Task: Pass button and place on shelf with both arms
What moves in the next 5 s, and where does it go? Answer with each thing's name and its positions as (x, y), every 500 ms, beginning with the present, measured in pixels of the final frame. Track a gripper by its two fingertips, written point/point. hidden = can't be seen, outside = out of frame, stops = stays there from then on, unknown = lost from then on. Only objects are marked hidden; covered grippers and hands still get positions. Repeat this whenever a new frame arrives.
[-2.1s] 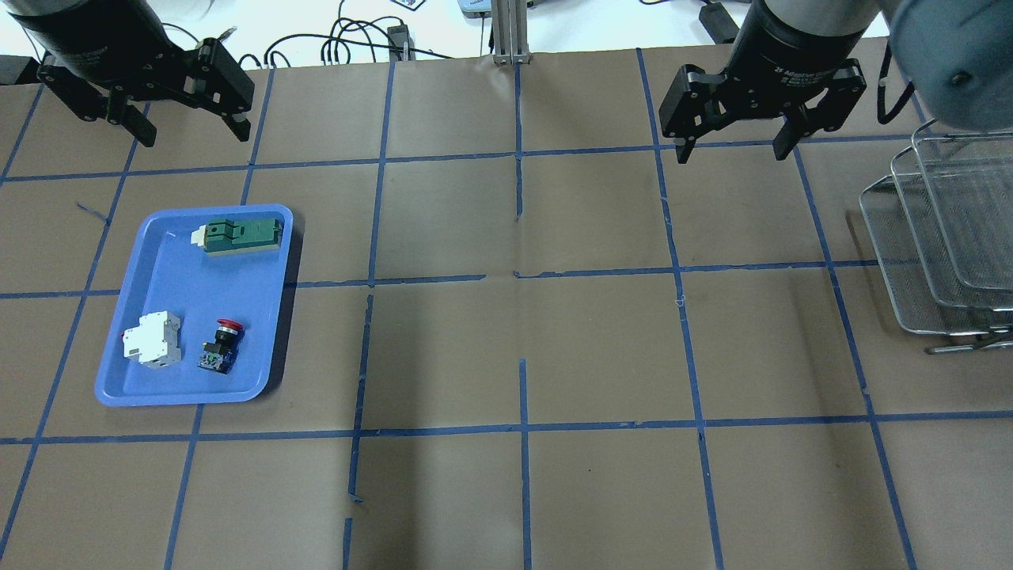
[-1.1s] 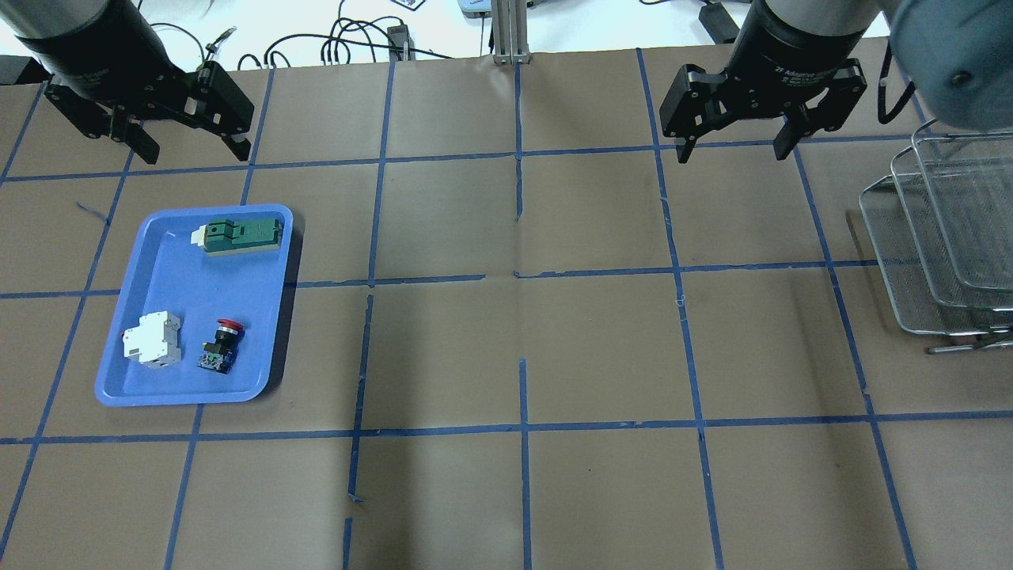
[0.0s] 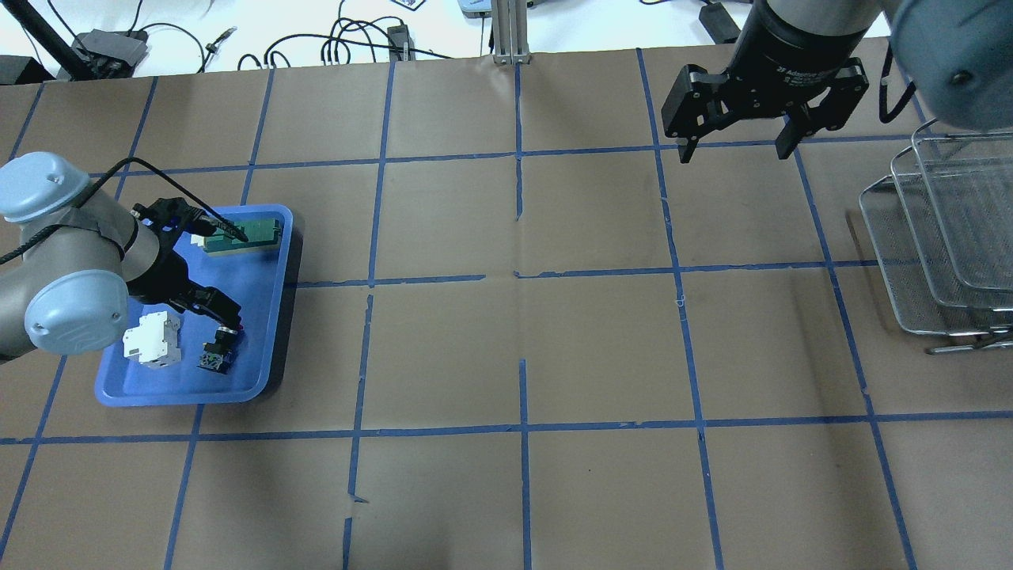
red-capped push button: (222, 345) (222, 345) (222, 345) (224, 341) (235, 323) (282, 298) (423, 253) (544, 202) (559, 189) (574, 216) (585, 226)
robot's left gripper: (192, 310)/(240, 324) (201, 336)/(245, 351) (206, 344)/(251, 361) (207, 346)/(250, 363) (219, 346)/(241, 354) (250, 311)/(272, 316) (400, 268)/(419, 259) (559, 224)/(566, 197) (579, 205)/(574, 172) (596, 239)/(598, 212) (605, 250)/(608, 224)
robot's right gripper: (688, 156)/(779, 153) (688, 156)/(779, 153) (683, 157)/(772, 154) (685, 167)/(776, 166) (711, 203)/(809, 197) (702, 208)/(801, 198) (690, 201)/(790, 191) (709, 192)/(810, 182) (765, 174)/(859, 167) (795, 172)/(859, 189) (744, 159)/(771, 199)

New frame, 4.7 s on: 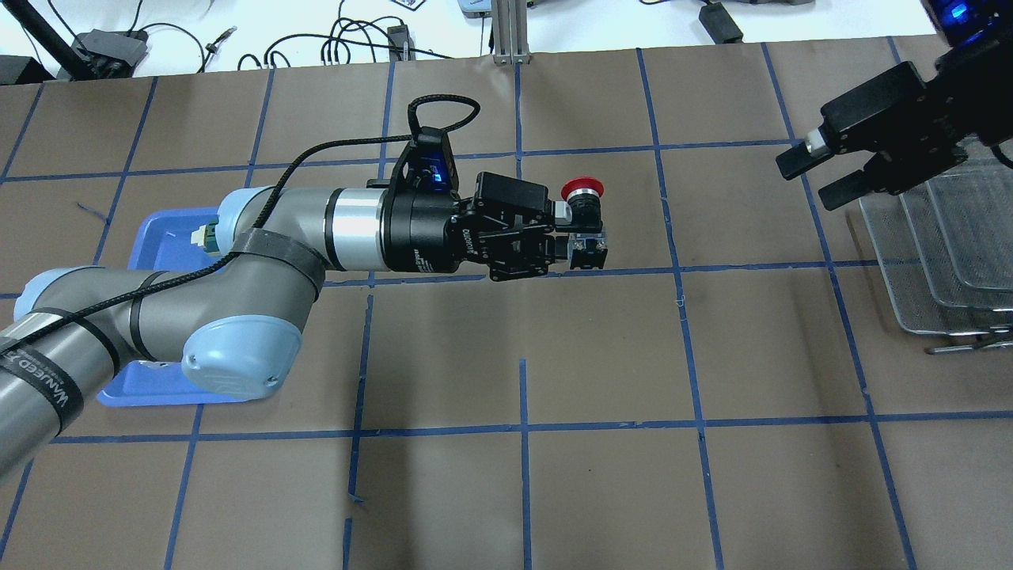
red-capped push button: (584, 225) (586, 228) (587, 230) (587, 230) (588, 230) (590, 232) (592, 233) (592, 233) (592, 234) (601, 243) (603, 242)
robot's right gripper: (782, 171)/(825, 200) (700, 157)/(720, 202) (603, 175)/(620, 219) (589, 189)/(604, 227) (579, 170)/(590, 207) (557, 180)/(569, 213) (554, 183)/(565, 211) (560, 188)/(572, 219) (559, 206)/(569, 232) (558, 216)/(561, 223) (563, 203)/(564, 205)

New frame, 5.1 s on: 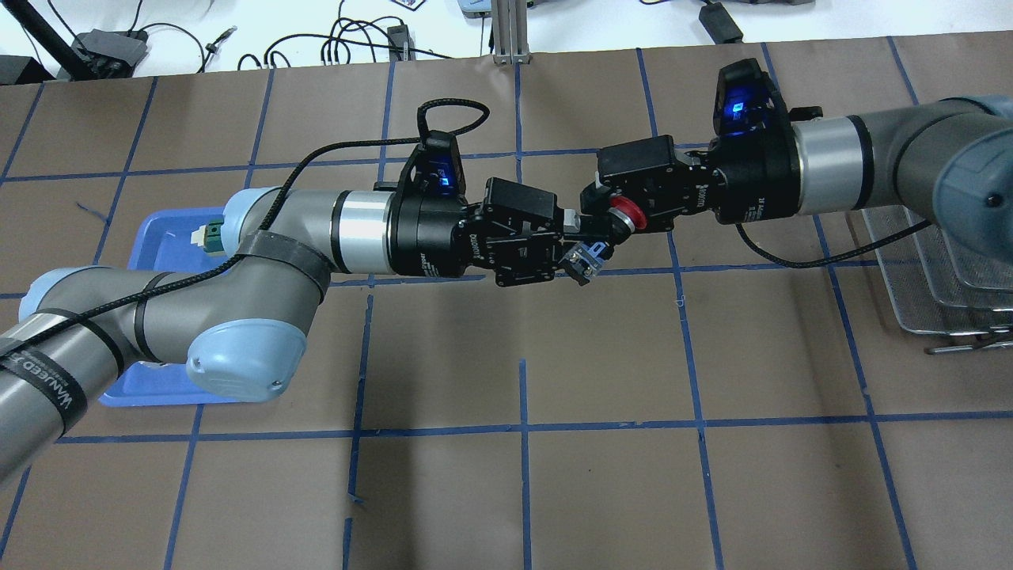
red-capped push button: (603, 241) (604, 243) (605, 244) (605, 245) (606, 245) (609, 241) (628, 242) (662, 253) (758, 234) hidden (1008, 211)
robot's left gripper: (610, 253)/(614, 228) (610, 253)/(614, 228) (610, 253)/(614, 228) (610, 253)/(615, 228) (610, 253)/(615, 228) (610, 253)/(615, 225) (594, 259)/(602, 199) (523, 216)/(543, 159) (396, 192)/(446, 158) (258, 176)/(332, 167) (205, 188)/(288, 185)
robot's right gripper: (567, 200)/(568, 202) (596, 181)/(607, 212) (627, 188)/(643, 230) (616, 200)/(630, 234) (614, 209)/(623, 231) (618, 204)/(627, 226) (625, 202)/(634, 223) (695, 216)/(713, 226) (847, 178)/(872, 177) outside outside

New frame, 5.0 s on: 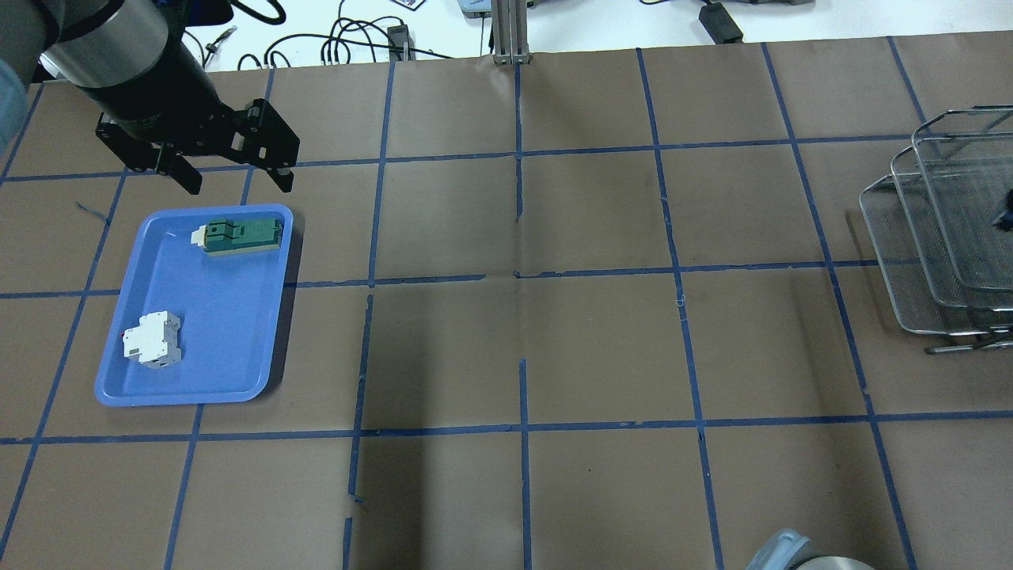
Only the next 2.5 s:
red-capped push button: (1008, 211) (998, 253) stops
robot's right gripper: outside outside outside (922, 138)/(1004, 125) (732, 153)/(823, 154) (724, 138)/(816, 134)

